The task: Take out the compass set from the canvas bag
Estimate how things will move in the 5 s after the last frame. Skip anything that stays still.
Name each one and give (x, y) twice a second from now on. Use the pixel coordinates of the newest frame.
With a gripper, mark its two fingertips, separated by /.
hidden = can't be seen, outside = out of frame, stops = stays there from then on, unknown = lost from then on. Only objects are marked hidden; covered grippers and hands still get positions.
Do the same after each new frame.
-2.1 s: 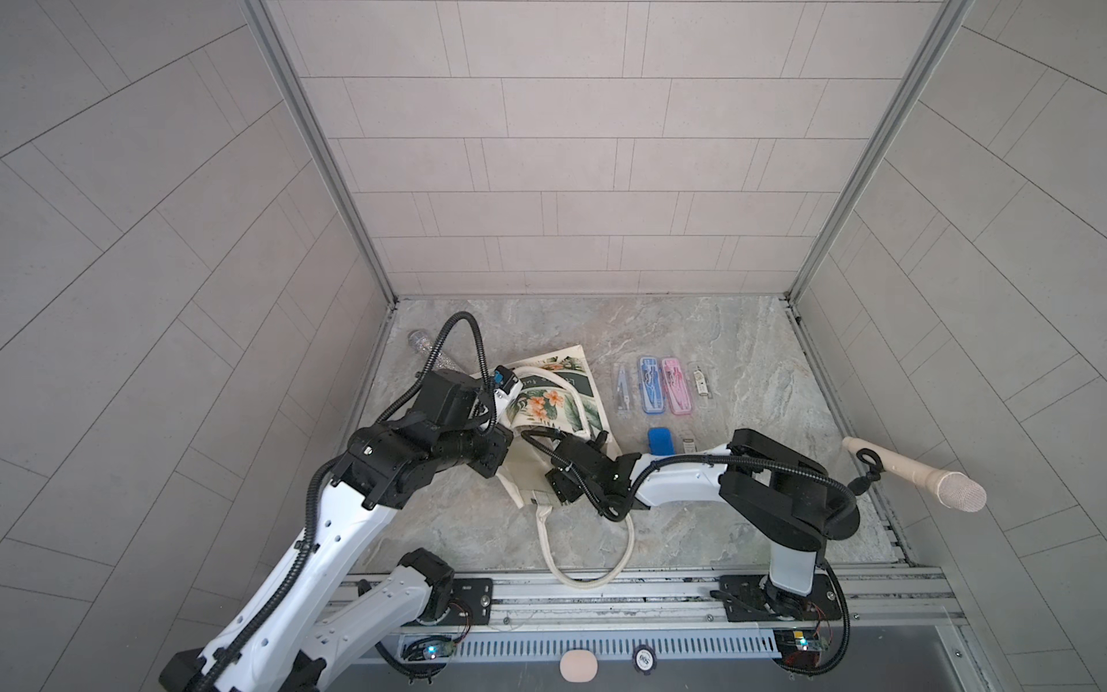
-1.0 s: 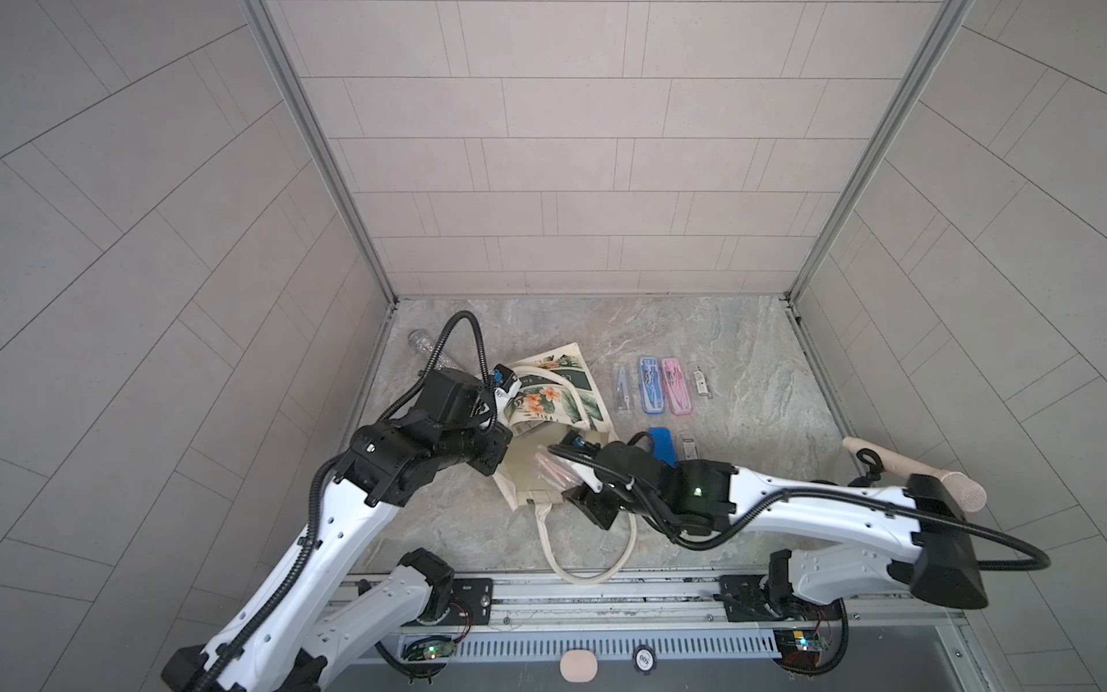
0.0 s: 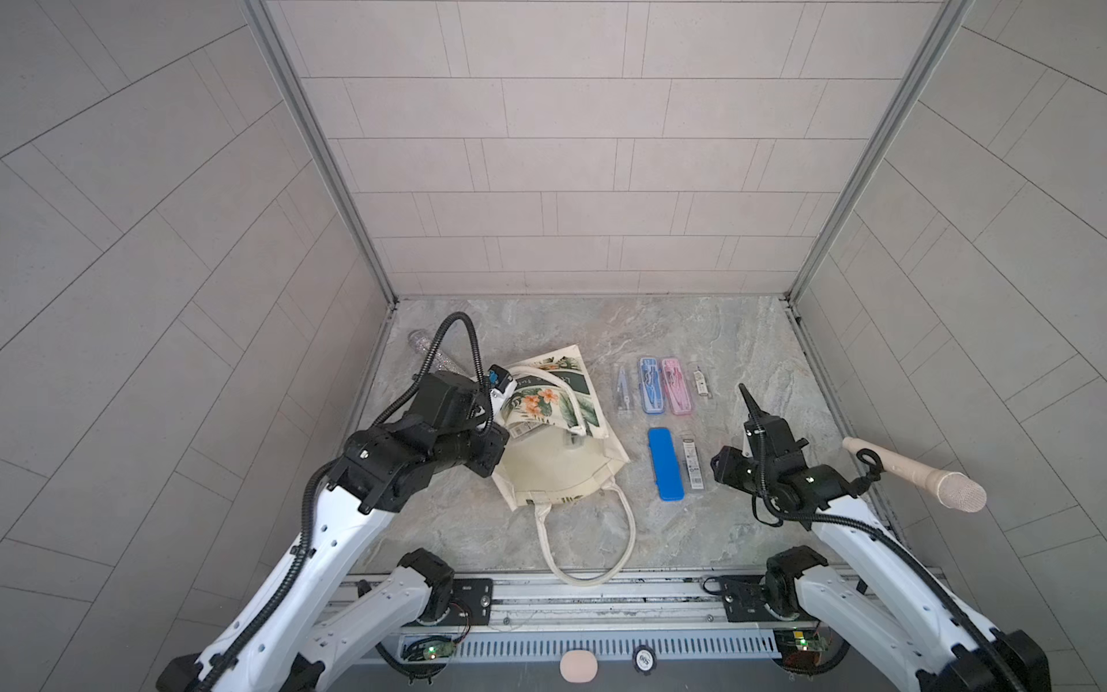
right gripper: (711, 462)/(721, 457) (707, 457)/(721, 453) (649, 456)/(664, 449) (593, 456)/(608, 446) (564, 454)/(579, 443) (535, 452)/(549, 440) (525, 445)/(539, 434) (519, 438)/(533, 427) (521, 440)/(535, 429) stops

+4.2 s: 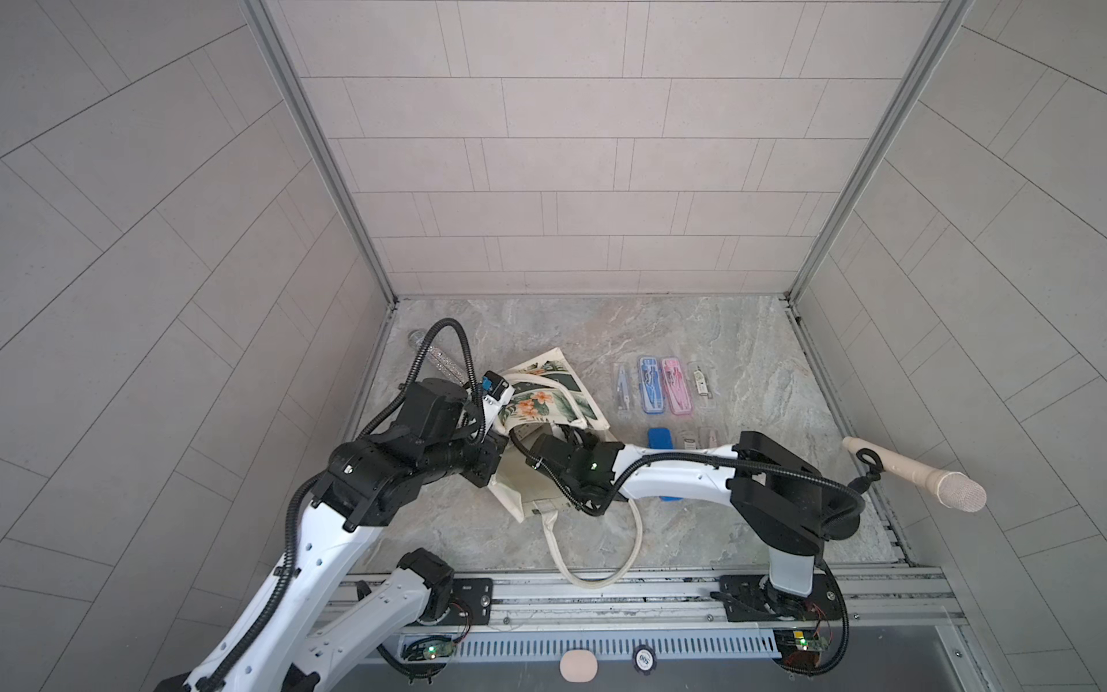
right gripper: (522, 441)/(536, 429) (522, 445)/(536, 432) (522, 448)/(536, 436) (522, 452)/(536, 439) (519, 448)/(532, 435) (515, 445)/(528, 431) (515, 445)/(527, 431) (522, 448)/(532, 438) (562, 463)/(573, 454) (626, 478)/(639, 470) (635, 514)/(648, 505)

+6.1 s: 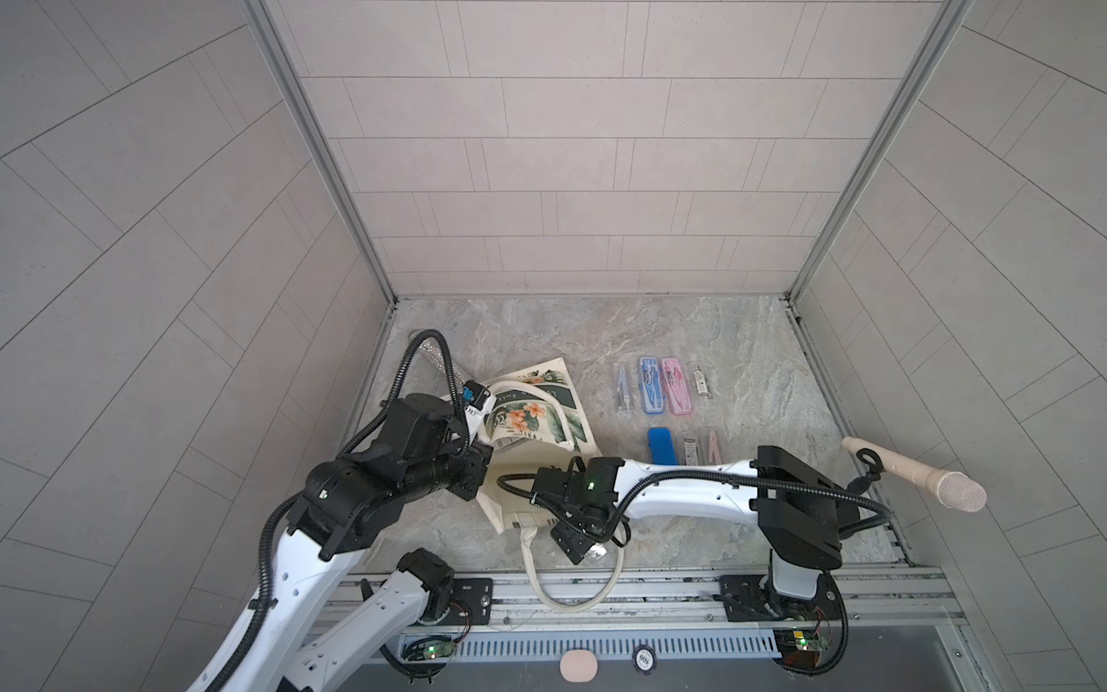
clear rounded compass case: (585, 526) (585, 526) hidden (662, 467) (651, 466) (634, 462) stops
right gripper: (562, 535)/(588, 522) (568, 535)/(588, 524) (564, 542)/(581, 532) (611, 503)/(628, 495) (636, 471)/(654, 465) (623, 465)/(641, 460) (621, 463)/(644, 458) (617, 460)/(642, 456) (599, 440)/(616, 444) (585, 424)/(596, 435) (591, 429)/(601, 440)

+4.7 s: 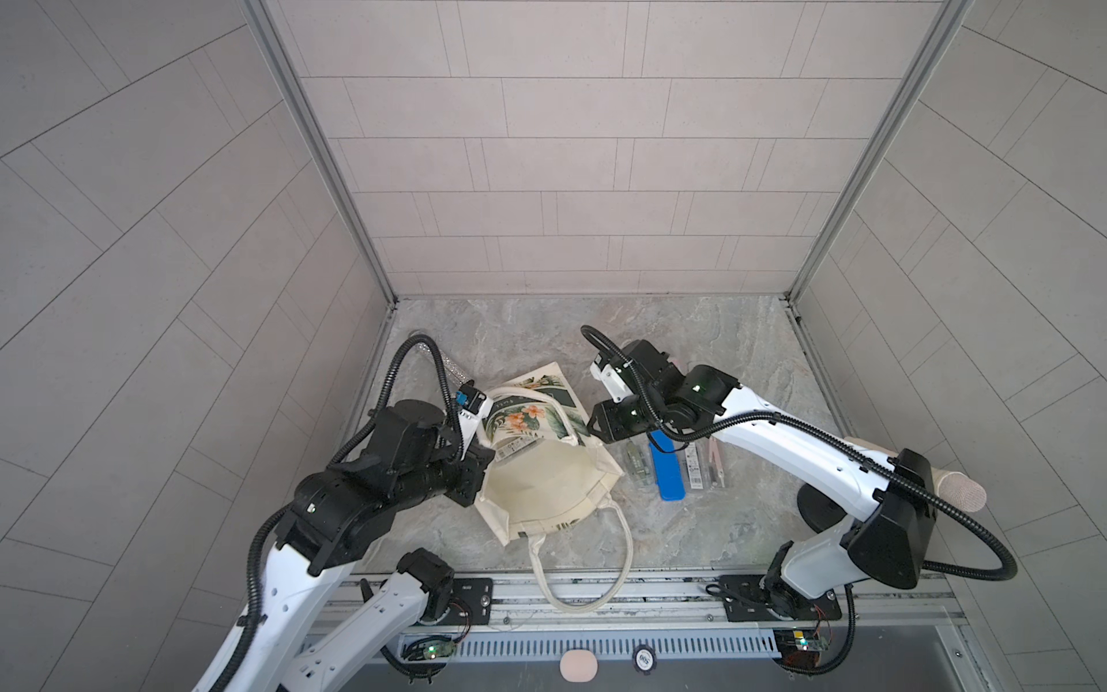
floral canvas tote bag: (545, 458) (545, 449) (545, 445) (545, 445) (543, 443) (540, 429) (537, 409) (539, 404) (544, 395) stops
left gripper: (493, 450)/(496, 453) (495, 445)/(500, 451) (494, 434)/(505, 446) (501, 428)/(516, 441) (512, 427)/(526, 440) (540, 431)/(552, 445) (577, 435)/(588, 449) (588, 439)/(597, 454) (588, 435)/(597, 449) (557, 450)/(567, 462) (550, 460)/(559, 467)
right gripper: (586, 426)/(597, 436) (594, 432)/(604, 443) (598, 432)/(608, 444) (604, 441)/(614, 450) (610, 445)/(616, 452) (606, 428)/(610, 433) (598, 405)/(601, 410) (593, 396)/(596, 401) stops

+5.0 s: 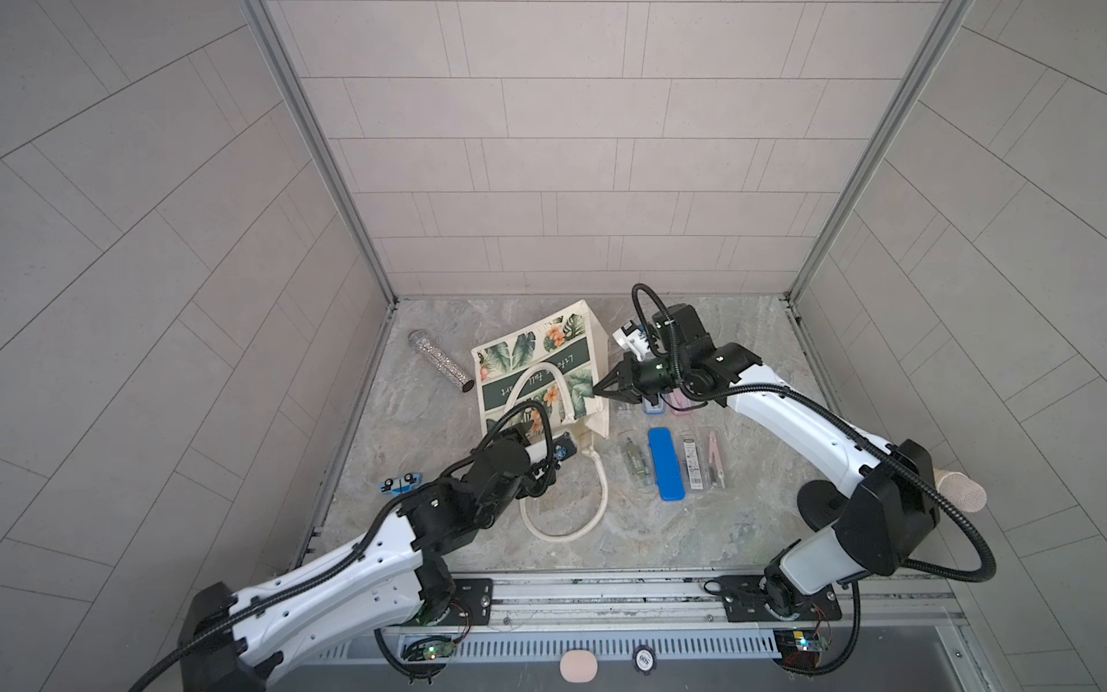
floral canvas tote bag: (543, 393) (543, 393) (532, 416) (533, 432) (540, 443) (543, 439) (540, 440) (541, 441) (542, 441) (538, 441) (532, 441)
left gripper: (550, 460)/(559, 467) (555, 449)/(562, 454) (535, 427)/(542, 432) (531, 425)/(538, 430) (532, 427)/(539, 432) (544, 427)/(551, 432) (541, 430)/(548, 435) (534, 432)/(541, 437) (531, 433)/(538, 438) (526, 435)/(532, 440) (521, 437)/(528, 442)
right gripper: (592, 388)/(595, 393) (592, 388)/(595, 393) (583, 393)/(588, 398) (580, 467)/(589, 464) (574, 539)/(585, 527) (545, 525)/(557, 512) (522, 502)/(535, 489) (512, 481)/(527, 469) (514, 468)/(528, 457) (514, 466)/(525, 457) (521, 472)/(529, 464)

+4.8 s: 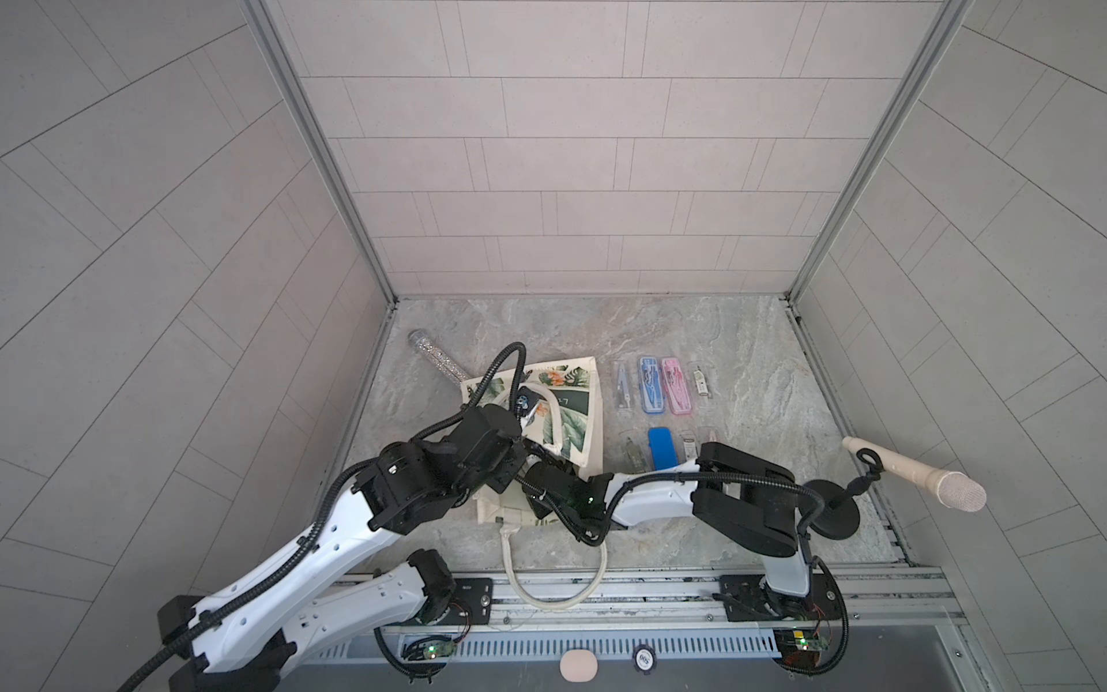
floral canvas tote bag: (536, 441) (527, 440) (519, 441) (511, 448) stops
white-labelled compass case: hidden hidden (619, 449) (685, 408) (662, 400) (614, 401) (601, 406) stops
left gripper: (522, 436)/(529, 441) (524, 436)/(531, 441) (520, 438)/(528, 444) (489, 447)/(501, 453) (446, 458)/(464, 455) (439, 460)/(458, 455) (438, 461)/(457, 456) (441, 456)/(462, 459) (494, 454)/(512, 472) (567, 457)/(569, 488) (567, 451)/(561, 490)
right gripper: (514, 465)/(522, 457) (543, 481)/(553, 472) (620, 468)/(632, 461) (681, 433)/(697, 428) (659, 422)/(675, 417) (611, 417)/(624, 412) (593, 414)/(609, 411) (591, 408)/(610, 406) (622, 409)/(641, 405) (668, 416)/(687, 411) (679, 410)/(698, 405)

